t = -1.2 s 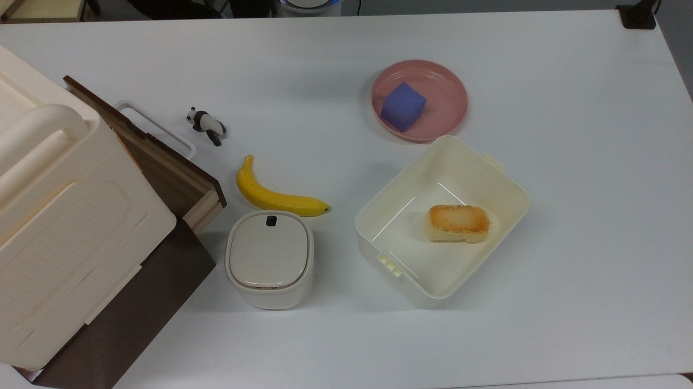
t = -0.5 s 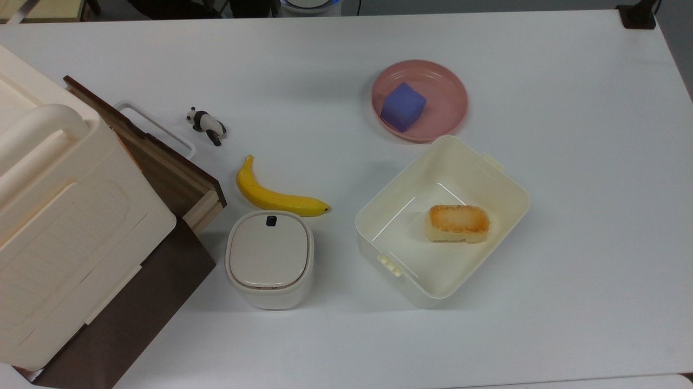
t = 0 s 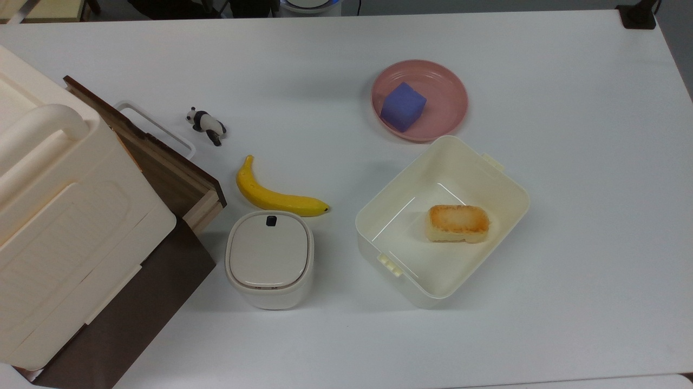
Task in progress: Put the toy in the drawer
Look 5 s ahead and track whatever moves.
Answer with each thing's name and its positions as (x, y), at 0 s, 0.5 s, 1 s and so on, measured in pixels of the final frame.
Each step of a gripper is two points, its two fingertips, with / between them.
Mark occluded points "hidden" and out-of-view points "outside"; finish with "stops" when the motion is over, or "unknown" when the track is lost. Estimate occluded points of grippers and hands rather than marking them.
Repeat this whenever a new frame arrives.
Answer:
gripper: (211, 8)/(272, 7) (211, 8)/(272, 4) (208, 4)/outside (197, 3)/outside (184, 22)/(239, 13) (183, 79)/(232, 68) (179, 107)/(222, 95) (176, 119)/(217, 107) (190, 120)/(215, 114) (200, 120)/(212, 118) (208, 122)/(221, 120)

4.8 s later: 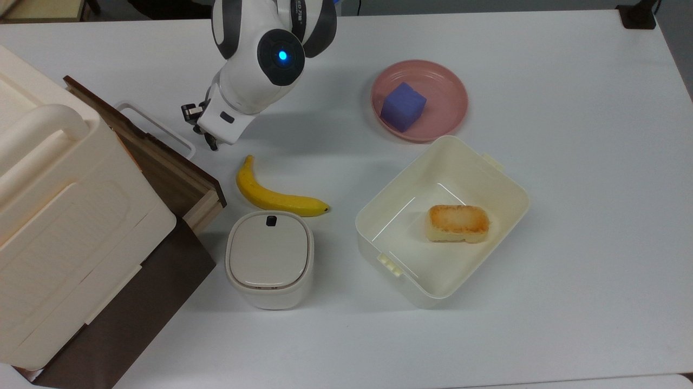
toy panda: (207, 129) (216, 124) (196, 117) (146, 120) (117, 133) (120, 144) (123, 151) stops
gripper: (200, 120)/(213, 118) (212, 115)/(226, 115) (183, 95)/(201, 97) (143, 107)/(160, 113) (106, 122)/(121, 130) (72, 110)/(113, 135) (65, 103)/(117, 136) (124, 72)/(171, 102) (191, 13)/(244, 38) outside/(309, 7) outside/(308, 3)

